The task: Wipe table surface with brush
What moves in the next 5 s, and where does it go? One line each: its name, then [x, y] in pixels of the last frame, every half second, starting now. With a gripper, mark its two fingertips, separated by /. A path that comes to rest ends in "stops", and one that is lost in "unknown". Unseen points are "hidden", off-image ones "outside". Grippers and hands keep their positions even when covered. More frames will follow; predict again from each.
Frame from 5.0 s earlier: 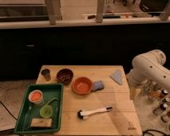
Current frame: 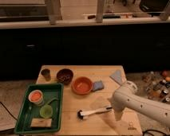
robot's right gripper: [117, 121]/[108, 102] [116, 121]/[107, 102] [115, 120]/[106, 102] [115, 120]/[106, 102] [115, 119]/[106, 101] [115, 119]/[106, 101] [115, 118]/[106, 101] [115, 118]/[107, 101] [116, 117]/[107, 100] [116, 115]/[108, 101] [114, 110]/[112, 106]

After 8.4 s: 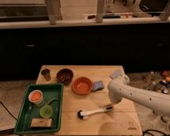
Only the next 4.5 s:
robot's right gripper: [112, 105]/[111, 104] [112, 105]/[111, 104] [114, 108]/[110, 102] [116, 114]/[106, 98] [111, 117]/[100, 101] [106, 121]/[95, 104] [104, 122]/[94, 105] [102, 120]/[95, 108] [100, 115]/[98, 113] [100, 113]/[99, 111]

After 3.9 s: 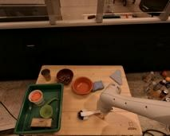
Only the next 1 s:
robot's right gripper: [100, 116]/[98, 112] [100, 113]/[99, 112] [100, 112]/[99, 111]

